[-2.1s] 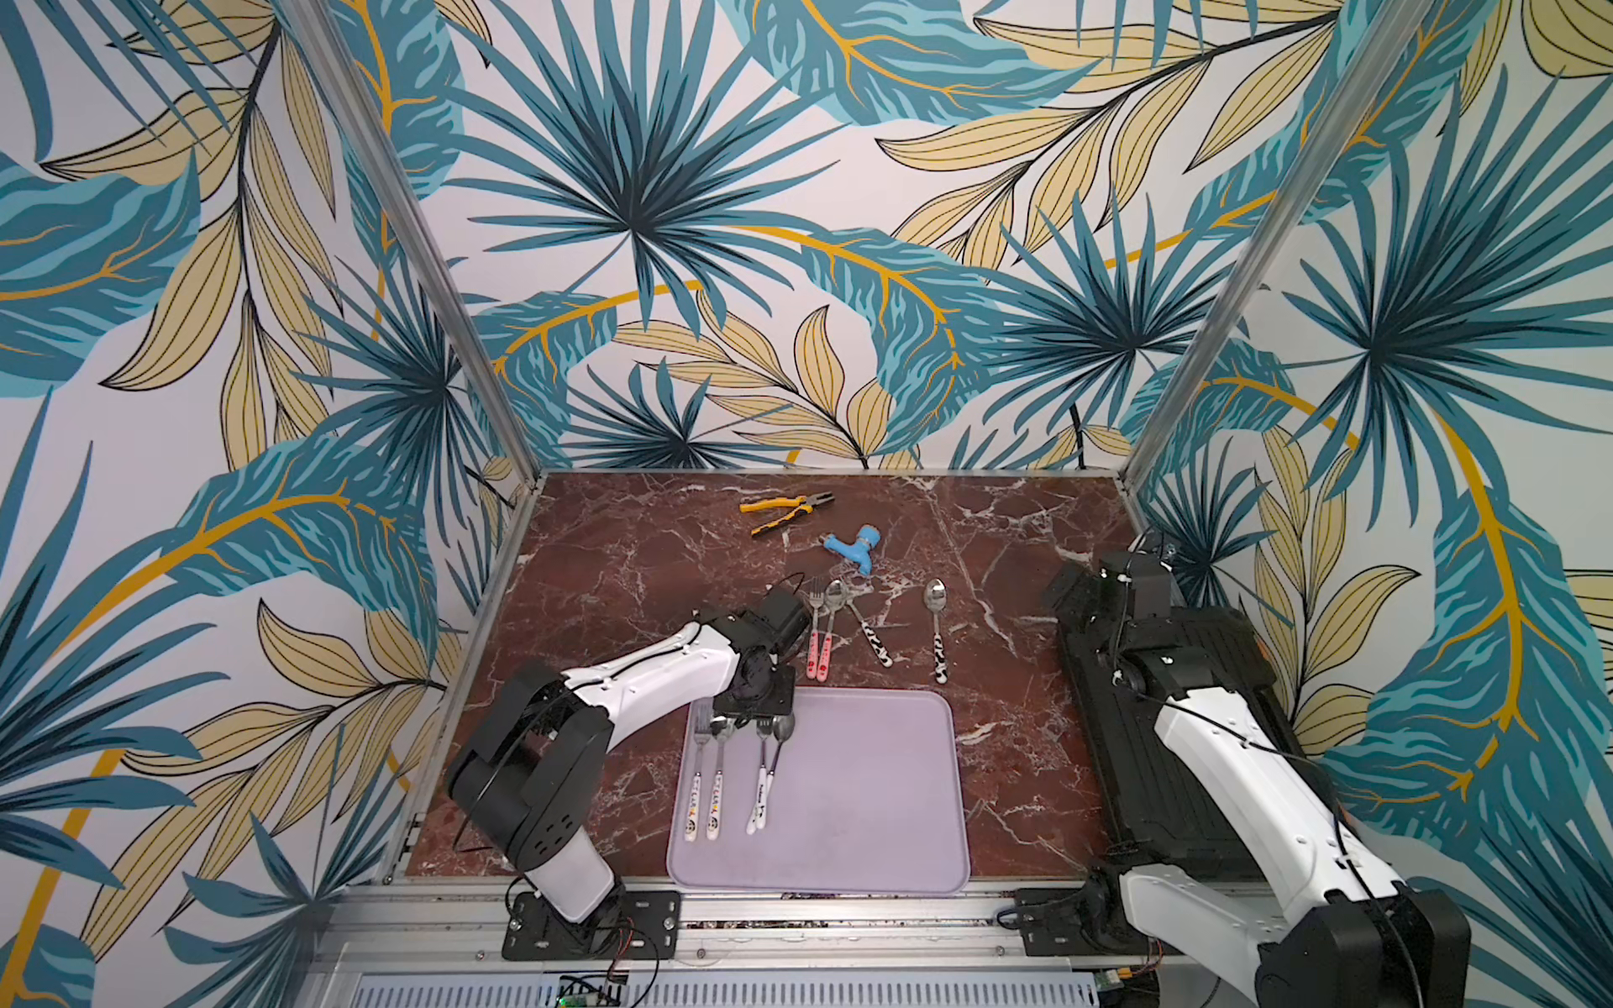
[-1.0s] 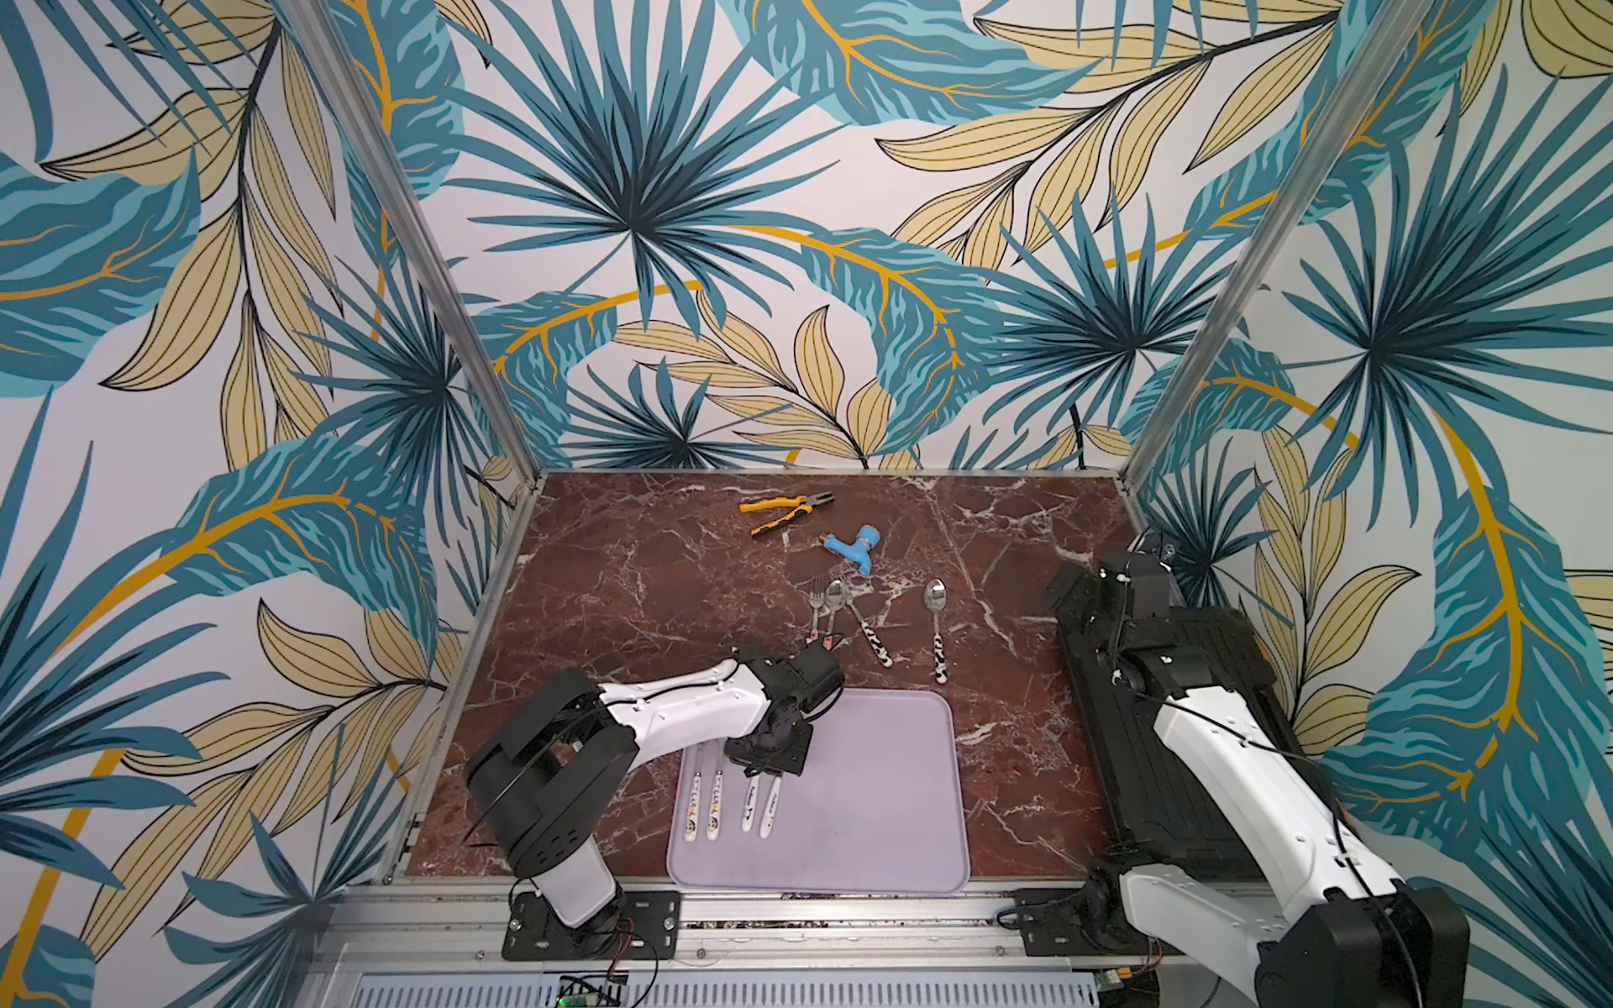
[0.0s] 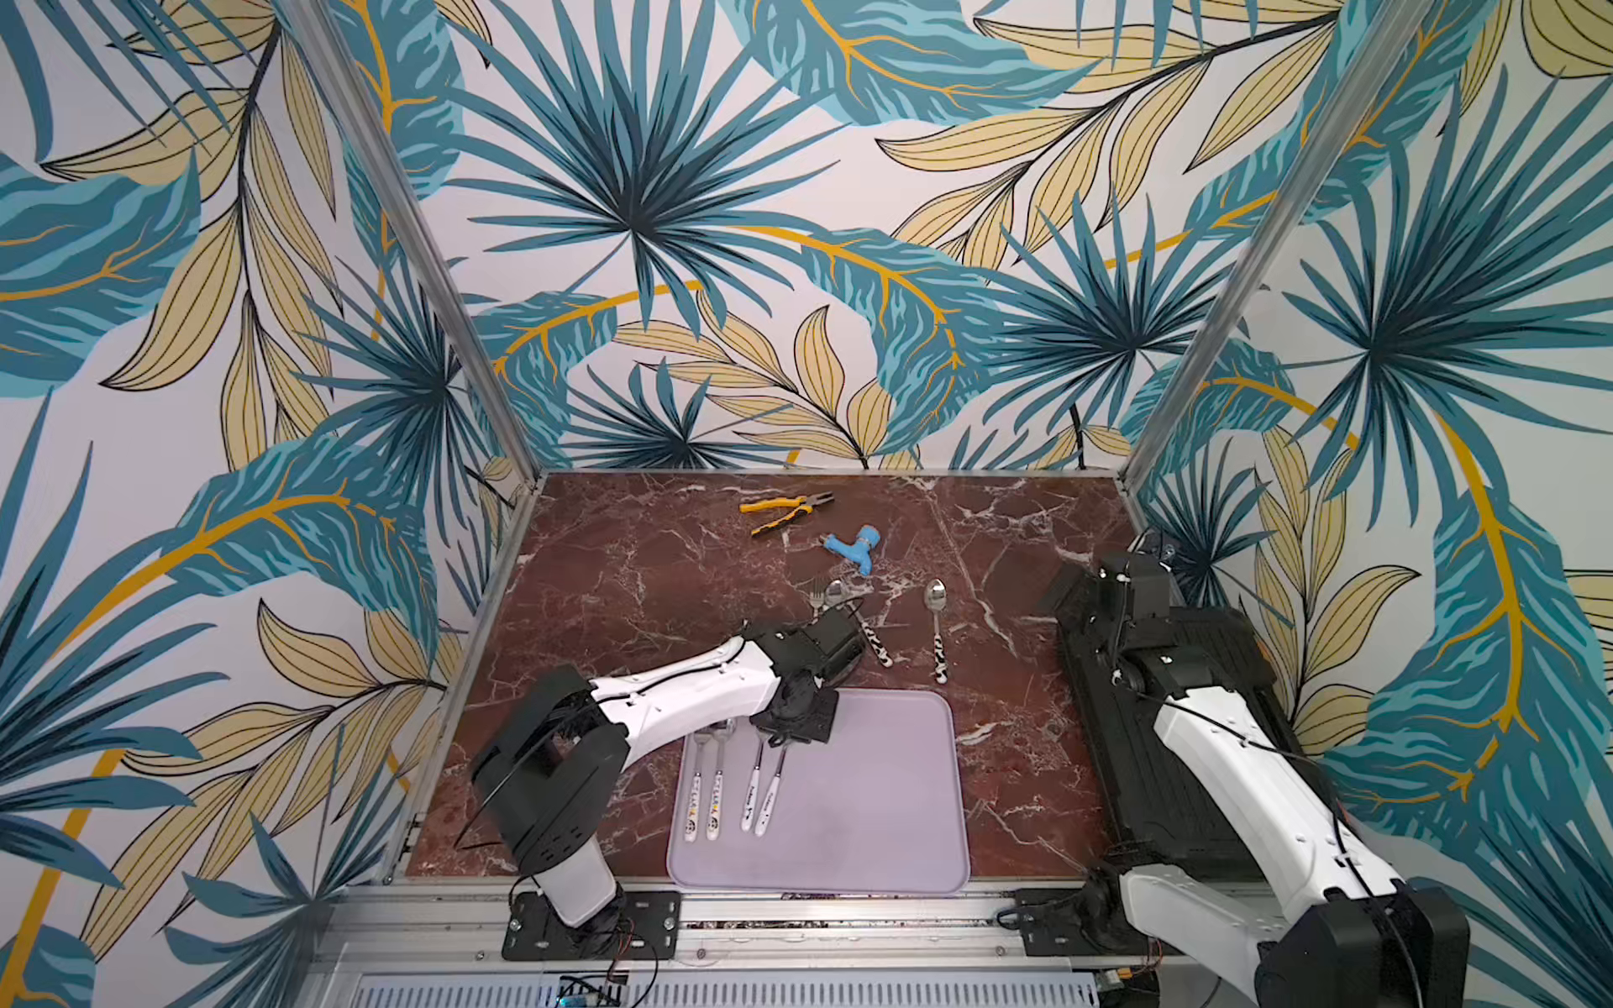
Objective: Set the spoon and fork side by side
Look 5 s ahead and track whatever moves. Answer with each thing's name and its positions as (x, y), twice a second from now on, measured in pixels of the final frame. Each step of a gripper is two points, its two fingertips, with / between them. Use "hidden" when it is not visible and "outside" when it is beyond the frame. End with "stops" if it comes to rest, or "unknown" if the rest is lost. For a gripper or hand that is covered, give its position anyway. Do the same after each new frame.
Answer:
red-handled fork: (814, 635) (814, 635) (814, 635) hidden (814, 635) (814, 635) (811, 631) (804, 630) (810, 718) (819, 756) (814, 761)
left gripper: (774, 741)/(789, 743) (777, 738)/(790, 740) (771, 733)/(786, 736) (786, 688)/(806, 690) (799, 643)/(822, 645) (799, 640)/(819, 643) (803, 638)/(813, 638) (799, 642)/(809, 642) (801, 741)/(811, 741) (812, 782)/(822, 782) (805, 786)/(818, 787)

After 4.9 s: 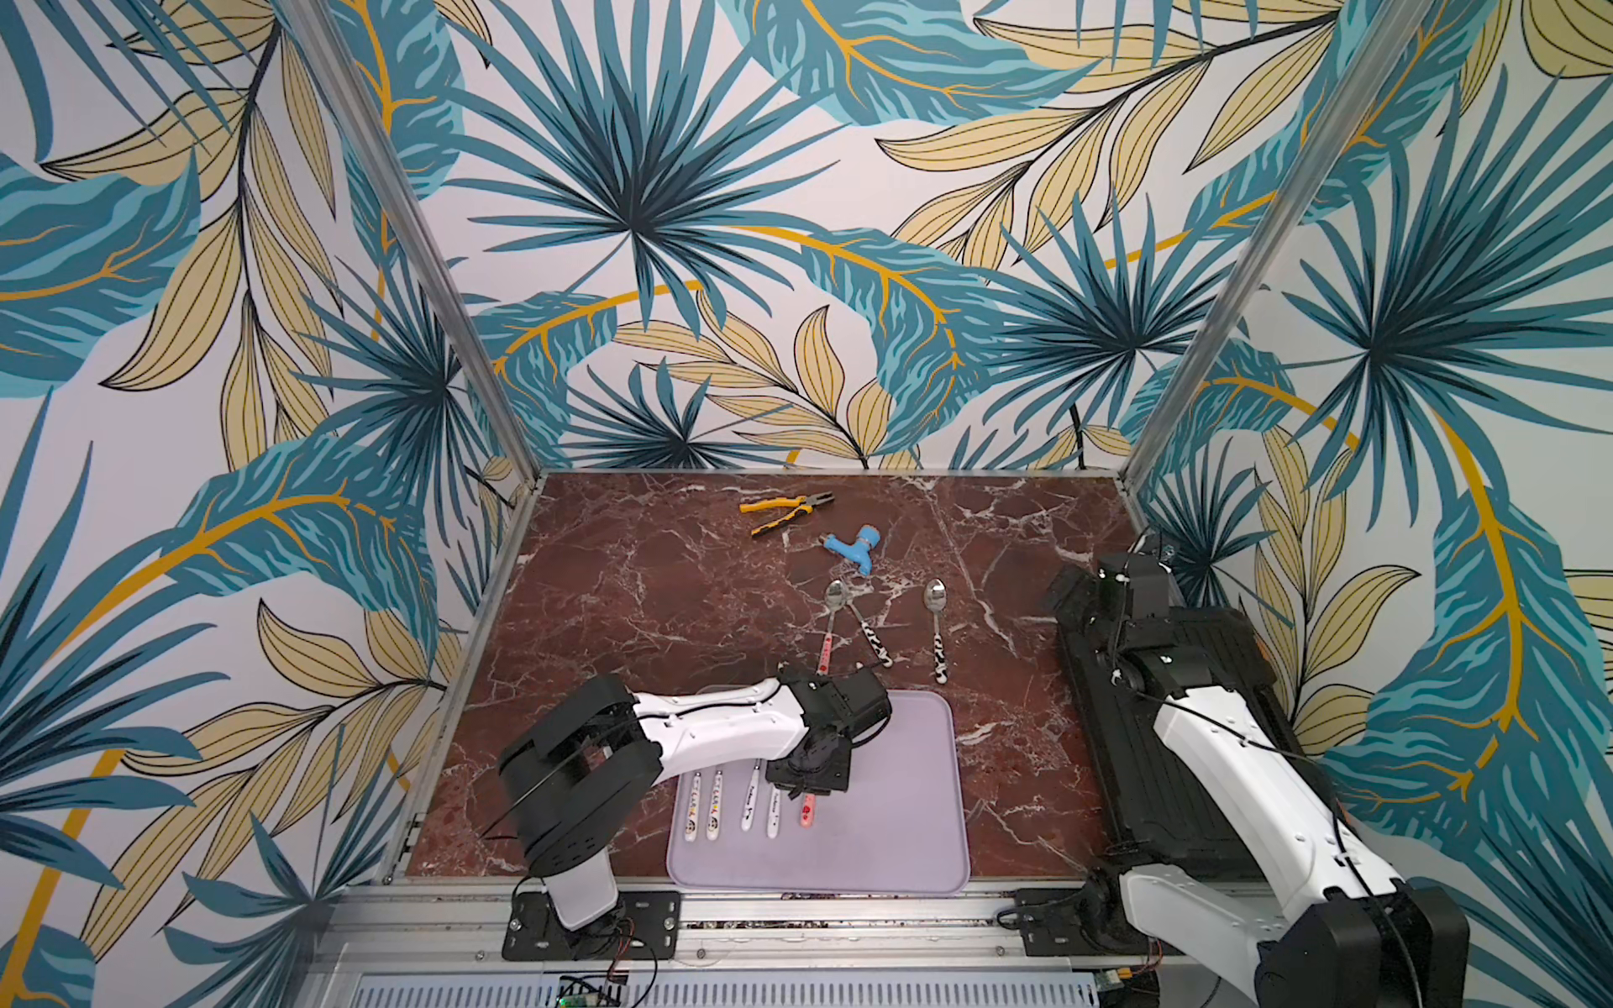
red-handled spoon: (829, 630) (829, 630) hidden (829, 630) (829, 630) (832, 627) (842, 635) (844, 721) (842, 748) stops
left gripper: (806, 789)/(817, 789) (799, 776)/(824, 779) (791, 685)/(817, 688) (809, 660)/(834, 663) (812, 655)/(834, 658) (822, 653)/(832, 655) (832, 665)/(842, 665) (832, 764)/(842, 766) (829, 789)/(839, 791) stops

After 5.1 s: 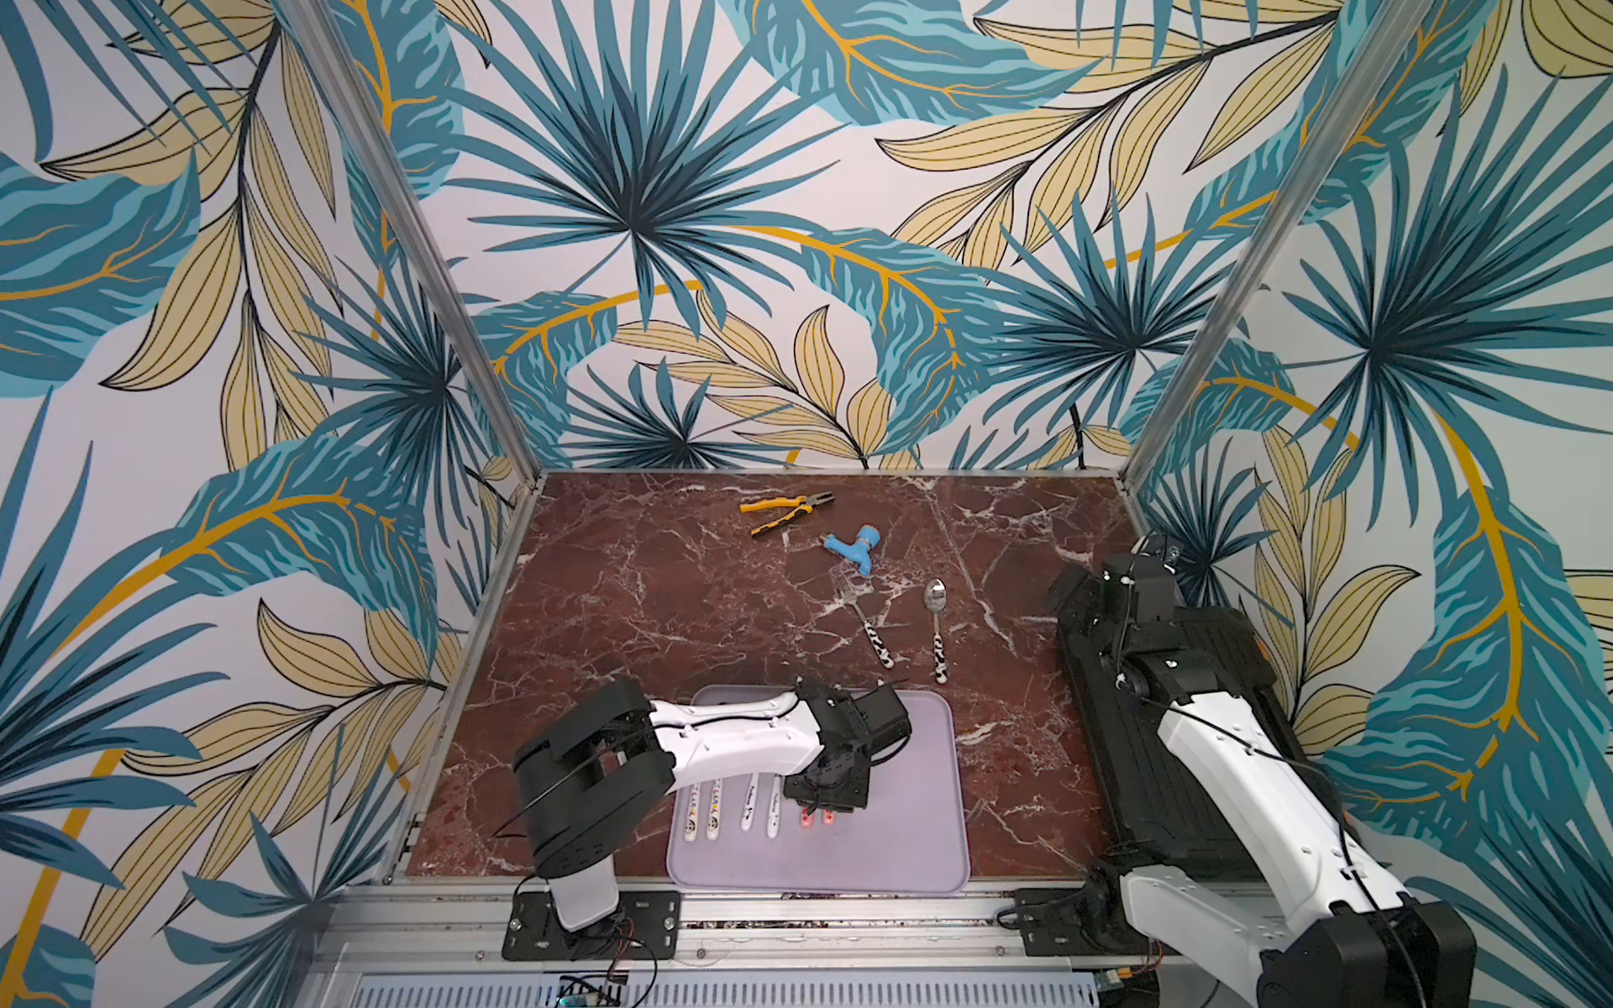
fork with black-and-white handle: (867, 627) (867, 627) (867, 627) (867, 627) (867, 627) (866, 627) (865, 636) (872, 687) (875, 746) (877, 764) (877, 766)
left gripper: (824, 801)/(837, 804) (817, 773)/(845, 776) (832, 698)/(859, 699) (850, 645)/(877, 645) (857, 638)/(885, 638) (860, 637)/(870, 637) (857, 650)/(867, 650) (863, 710)/(873, 710) (865, 775)/(875, 775) (867, 796)/(877, 796) (864, 799)/(877, 799)

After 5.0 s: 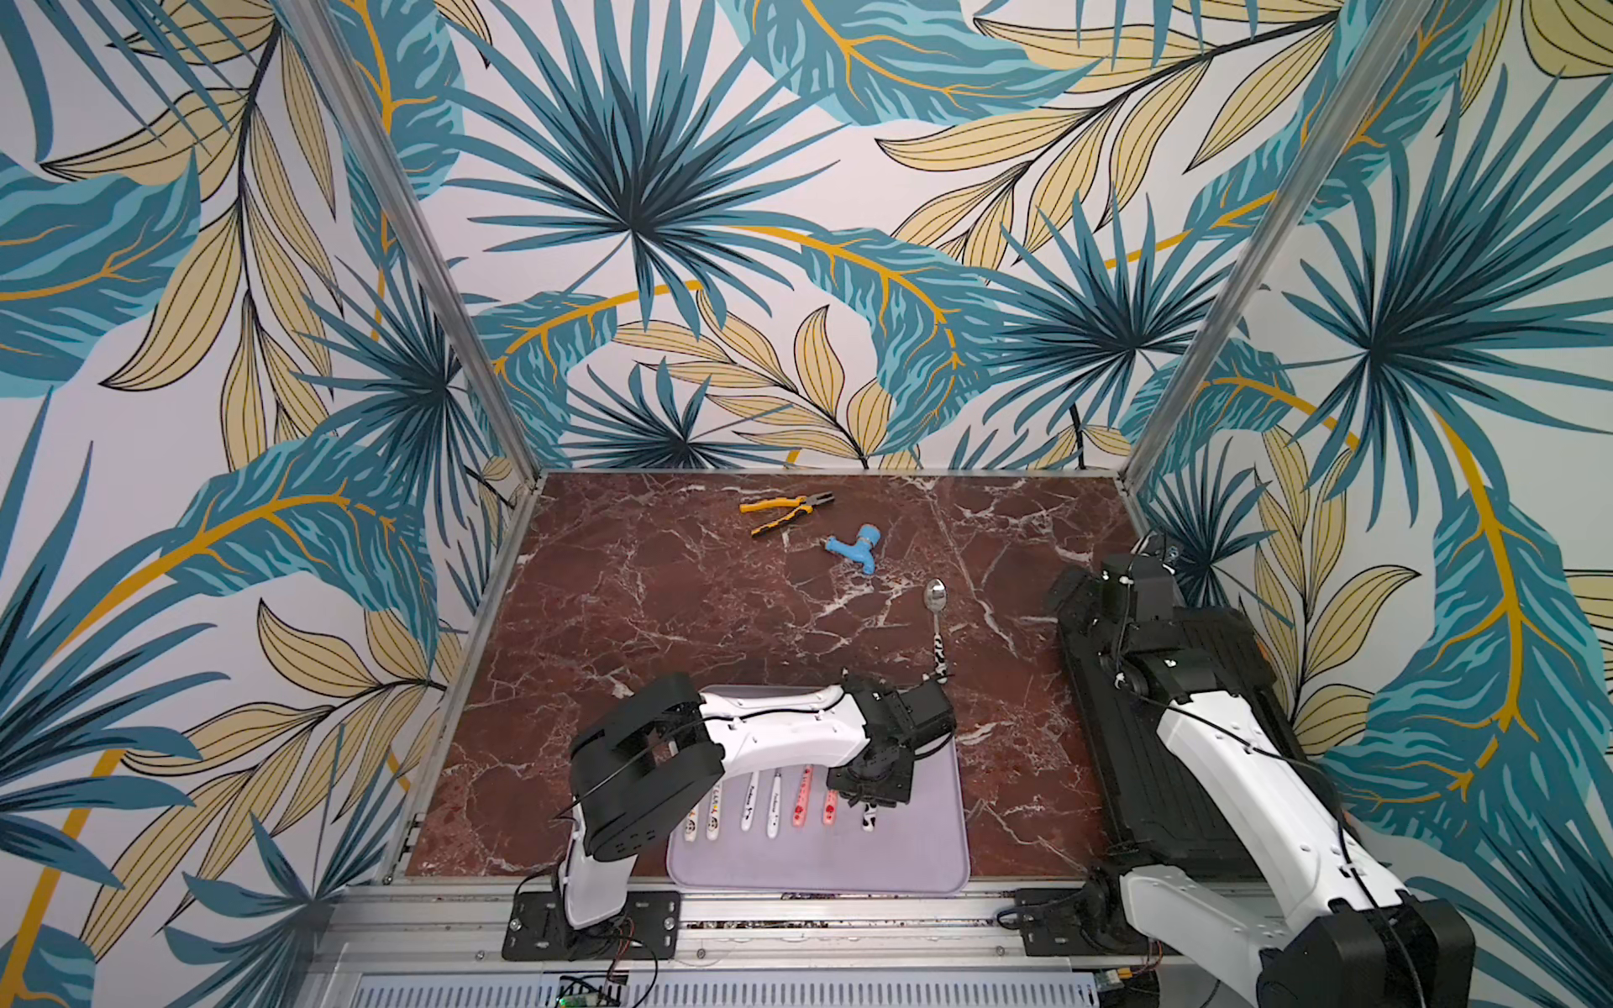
spoon with black-and-white handle: (938, 630) (938, 630) (938, 630) (938, 630) (938, 630) (940, 630) (942, 636) (940, 653) (908, 739) (900, 753) (899, 754)
left gripper: (864, 799)/(877, 799) (857, 789)/(887, 794) (830, 733)/(865, 740) (735, 705)/(770, 710) (698, 696)/(733, 699) (696, 681)/(731, 682) (700, 680)/(735, 678) stops
right gripper: (1056, 600)/(1079, 612) (1048, 600)/(1074, 612) (1005, 611)/(1031, 623) (951, 631)/(979, 637) (931, 644)/(957, 645) (935, 650)/(951, 650) (939, 661)/(949, 661) (938, 683)/(948, 683) (905, 778)/(915, 778) (897, 794)/(907, 794) (896, 794)/(906, 794)

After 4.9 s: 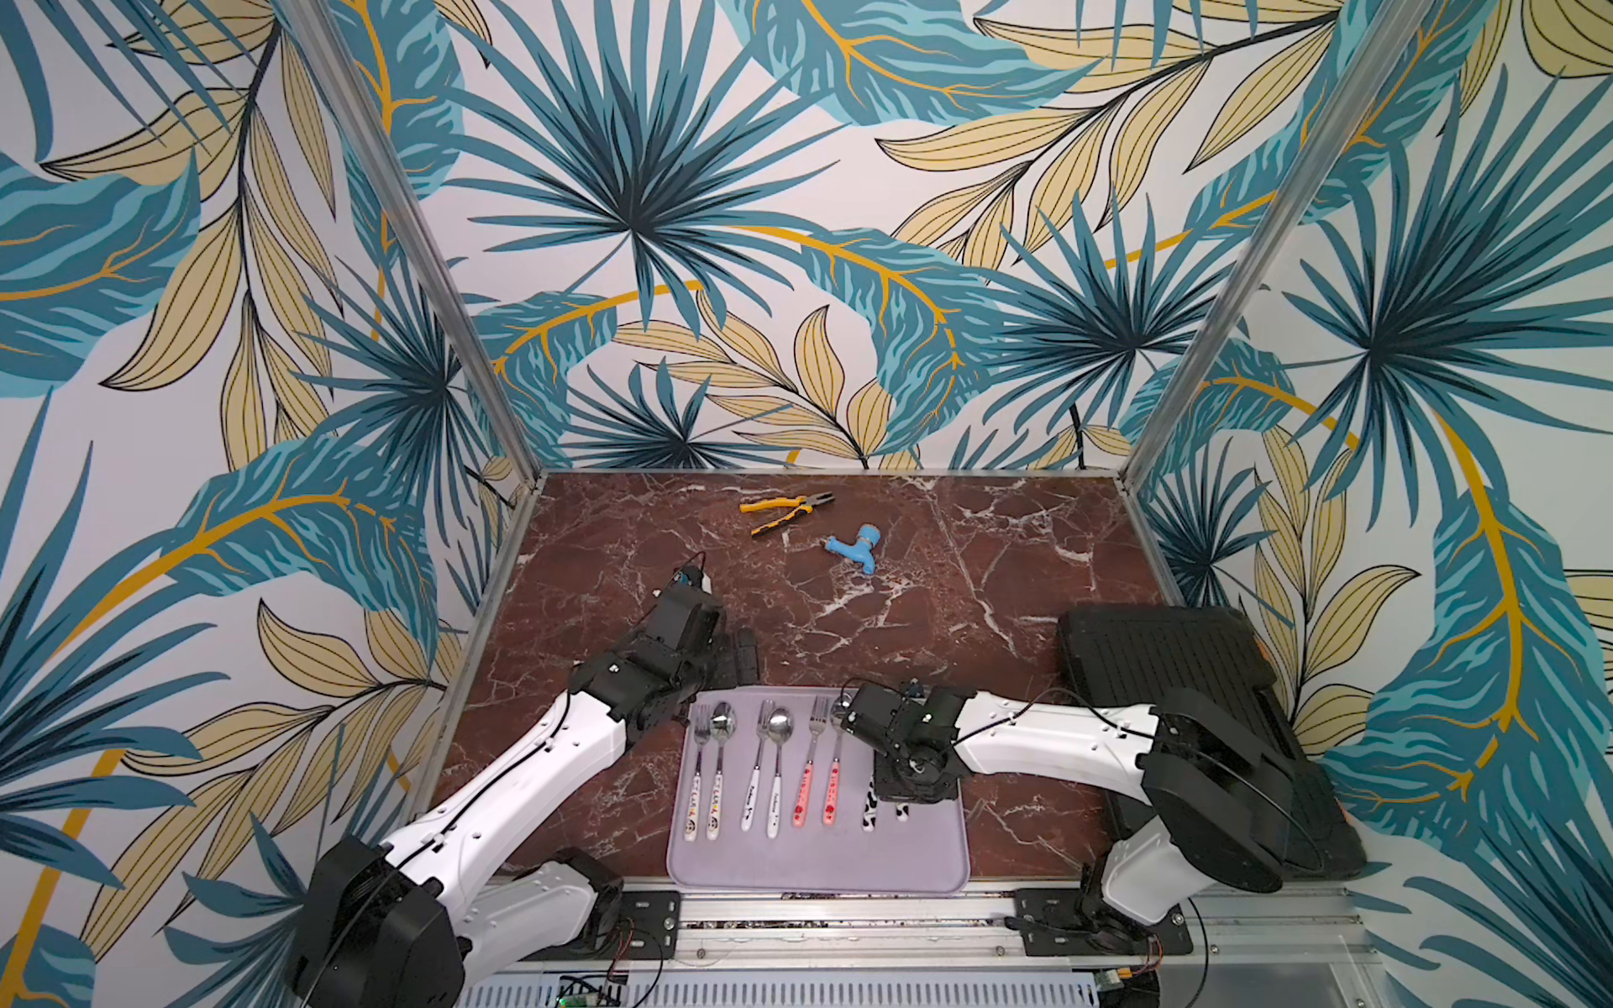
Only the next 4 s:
left gripper: (711, 680)/(746, 678) (711, 680)/(746, 678) (711, 680)/(746, 678) (710, 680)/(745, 678) (704, 679)/(740, 677) (675, 667)/(714, 666) (630, 648)/(670, 650) (617, 622)/(658, 625) (615, 622)/(655, 625)
right gripper: (897, 794)/(907, 794) (892, 794)/(902, 794) (892, 796)/(902, 796) (885, 800)/(911, 800) (892, 779)/(923, 781) (948, 714)/(983, 719) (1051, 658)/(1089, 663) (1041, 627)/(1079, 630) (1036, 625)/(1074, 627)

